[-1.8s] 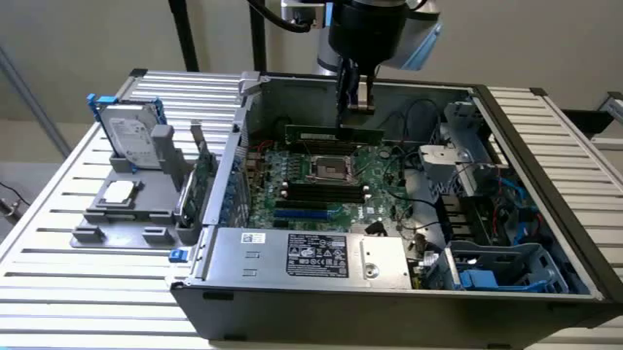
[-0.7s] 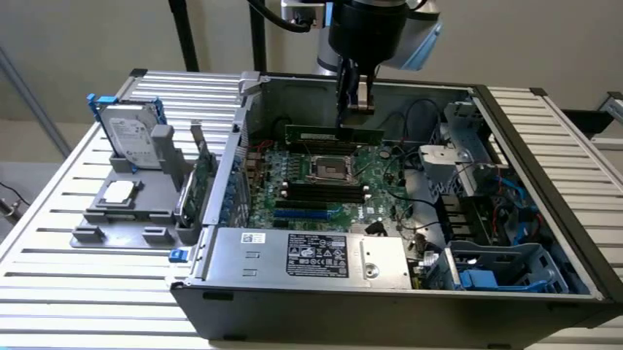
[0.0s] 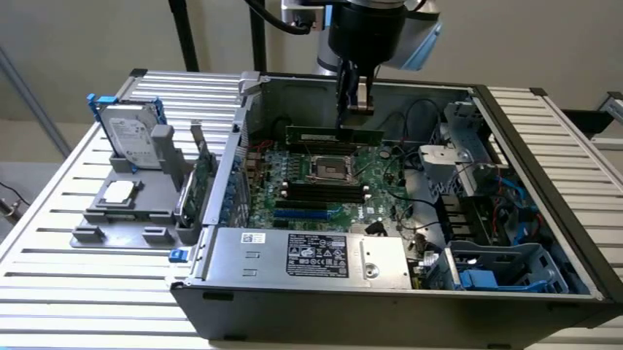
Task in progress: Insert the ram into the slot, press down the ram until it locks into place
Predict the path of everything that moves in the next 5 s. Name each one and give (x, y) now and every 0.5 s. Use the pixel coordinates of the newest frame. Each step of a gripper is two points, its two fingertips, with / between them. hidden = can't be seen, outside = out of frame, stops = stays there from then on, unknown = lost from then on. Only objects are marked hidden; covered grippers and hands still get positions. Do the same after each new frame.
green RAM stick: (335, 136) (334, 139) (334, 142) (333, 146) (334, 151) (334, 155) (334, 159) (333, 163) (332, 168) (332, 172) (331, 176)
gripper: (343, 129)/(344, 130) (342, 132)/(342, 133) (341, 135)/(341, 136) (340, 138)/(340, 140) (340, 143)/(340, 144) (341, 148)/(341, 149) (340, 152)/(341, 153) (340, 156)/(340, 158) (339, 160)/(339, 162) (338, 164)/(338, 166) (337, 168)/(337, 170)

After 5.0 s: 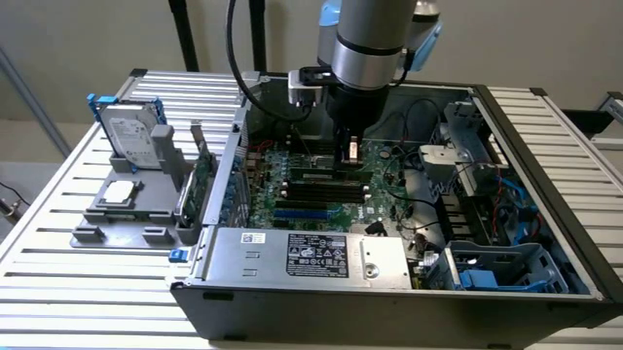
green RAM stick: (331, 176) (330, 179) (329, 182) (328, 185) stops
gripper: (337, 168)/(337, 170) (336, 172)/(336, 174) (334, 176)/(334, 178) (333, 179)/(333, 180) (332, 179)/(333, 181) stops

